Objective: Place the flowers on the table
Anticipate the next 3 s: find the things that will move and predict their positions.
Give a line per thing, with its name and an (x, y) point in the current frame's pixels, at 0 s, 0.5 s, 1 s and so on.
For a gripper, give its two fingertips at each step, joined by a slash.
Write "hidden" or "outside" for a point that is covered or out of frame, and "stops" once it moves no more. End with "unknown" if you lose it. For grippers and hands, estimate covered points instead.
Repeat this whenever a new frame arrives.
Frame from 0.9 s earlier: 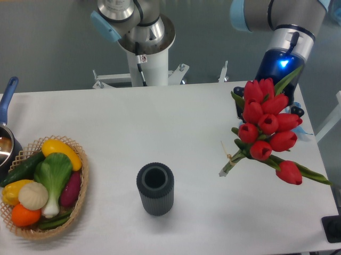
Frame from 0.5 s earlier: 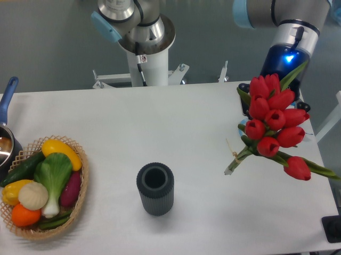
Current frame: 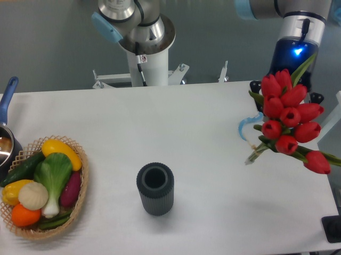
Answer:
red tulip bouquet: (291, 124) (277, 140) (245, 162) (228, 182) (224, 182) (221, 183) (220, 183)
gripper: (279, 139)/(264, 136) (280, 146)/(267, 144) (256, 156)/(247, 152) (238, 177)/(230, 171) (236, 183)/(218, 169) (249, 171)/(223, 155) (273, 144)/(246, 124)

